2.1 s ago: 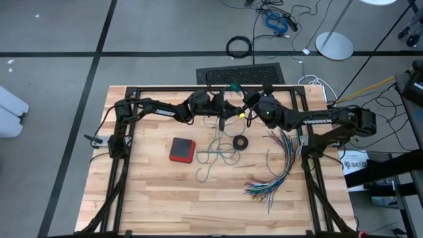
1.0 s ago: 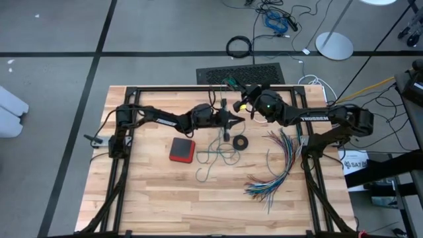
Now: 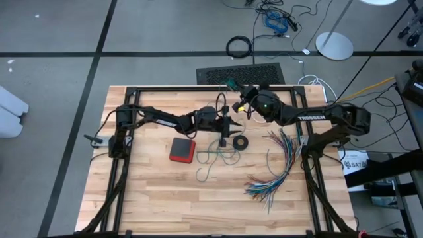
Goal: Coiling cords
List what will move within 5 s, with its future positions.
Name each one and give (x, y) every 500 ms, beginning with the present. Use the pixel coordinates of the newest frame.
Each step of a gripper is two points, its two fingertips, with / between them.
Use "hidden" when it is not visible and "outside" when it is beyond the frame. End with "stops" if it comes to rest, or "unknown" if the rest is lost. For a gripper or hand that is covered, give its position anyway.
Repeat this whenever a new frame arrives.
robot's left gripper: (242, 126)/(242, 131) (237, 112)/(236, 121) (234, 111)/(233, 120) (228, 118)/(224, 127) (229, 124)/(223, 132) (227, 138)/(218, 144) (227, 132)/(217, 139) (220, 151)/(209, 154) (225, 129)/(221, 135) (231, 116)/(226, 124) (237, 112)/(233, 121)
robot's right gripper: (237, 84)/(237, 84) (243, 80)/(243, 80) (241, 84)/(241, 84) (240, 89)/(240, 89) (240, 90)/(240, 90) (241, 87)/(241, 87) (240, 88)/(240, 88) (242, 85)/(242, 85) (245, 86)/(245, 86) stops

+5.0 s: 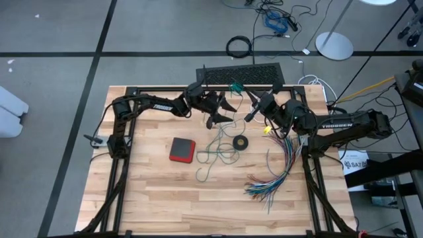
robot's left gripper: (237, 112)/(233, 121) (237, 110)/(234, 119) (236, 104)/(235, 112) (235, 108)/(232, 116) (238, 112)/(236, 119) (239, 111)/(238, 116) (234, 106)/(234, 106) (230, 98)/(230, 98) (230, 97)/(230, 97) (228, 92)/(228, 92) (225, 89)/(225, 89)
robot's right gripper: (245, 87)/(245, 87) (245, 88)/(245, 88) (245, 89)/(245, 89) (245, 89)/(245, 89) (245, 89)/(245, 89) (244, 90)/(244, 90) (241, 96)/(241, 96) (244, 101)/(244, 101) (247, 102)/(247, 102) (247, 104)/(247, 104) (247, 106)/(247, 106)

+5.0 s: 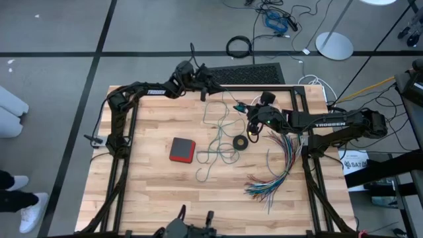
robot's left gripper: (225, 89)/(225, 89) (222, 86)/(222, 86) (221, 85)/(221, 85) (223, 85)/(223, 85) (231, 95)/(231, 95) (236, 101)/(236, 101) (239, 99)/(239, 100) (240, 100)/(240, 101) (237, 97)/(237, 98) (234, 105)/(234, 106) (232, 100)/(232, 100)
robot's right gripper: (247, 106)/(247, 106) (246, 108)/(246, 108) (246, 110)/(246, 110) (248, 106)/(248, 106) (245, 96)/(245, 96) (244, 90)/(244, 90) (243, 86)/(243, 86) (240, 85)/(240, 85) (243, 88)/(243, 88) (244, 91)/(244, 91) (243, 106)/(243, 106)

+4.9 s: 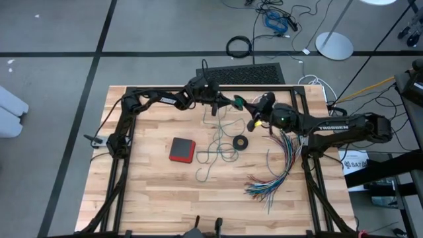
robot's left gripper: (233, 102)/(233, 103) (229, 97)/(229, 97) (228, 108)/(228, 109) (233, 112)/(234, 114) (237, 118)/(237, 120) (236, 115)/(237, 118) (236, 118)/(236, 120) stops
robot's right gripper: (243, 104)/(243, 104) (246, 113)/(246, 113) (253, 116)/(253, 116) (250, 122)/(250, 122) (247, 124)/(247, 124) (245, 124)/(245, 124) (244, 124)/(244, 124) (240, 123)/(240, 123) stops

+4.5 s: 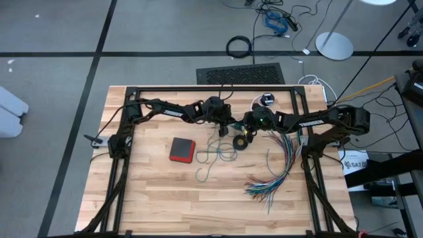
robot's left gripper: (235, 120)/(236, 122) (236, 120)/(236, 122) (235, 121)/(236, 123) (234, 121)/(235, 123) (234, 118)/(234, 121) (231, 107)/(232, 109) (233, 109)/(233, 111) (237, 115)/(237, 117) (239, 111)/(239, 118) stops
robot's right gripper: (238, 123)/(238, 123) (238, 124)/(239, 121) (238, 125)/(239, 123) (237, 125)/(237, 124) (238, 124)/(238, 124) (242, 118)/(242, 118) (246, 106)/(246, 106) (249, 102)/(249, 102) (248, 104)/(248, 104) stops

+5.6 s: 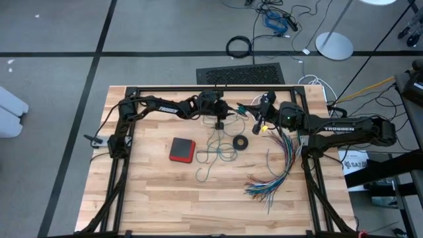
robot's left gripper: (235, 110)/(235, 114) (234, 112)/(234, 115) (231, 111)/(231, 115) (230, 114)/(230, 117) (226, 105)/(226, 106) (233, 113)/(233, 113) (235, 110)/(235, 110) (232, 108)/(232, 108) (232, 108)/(232, 108) (233, 109)/(233, 109) (235, 110)/(235, 110)
robot's right gripper: (244, 106)/(244, 106) (245, 107)/(245, 107) (245, 107)/(245, 107) (245, 107)/(245, 107) (244, 109)/(244, 109) (245, 101)/(245, 101) (244, 101)/(244, 101) (240, 101)/(240, 101) (237, 101)/(237, 101) (238, 97)/(238, 97) (239, 92)/(239, 92)

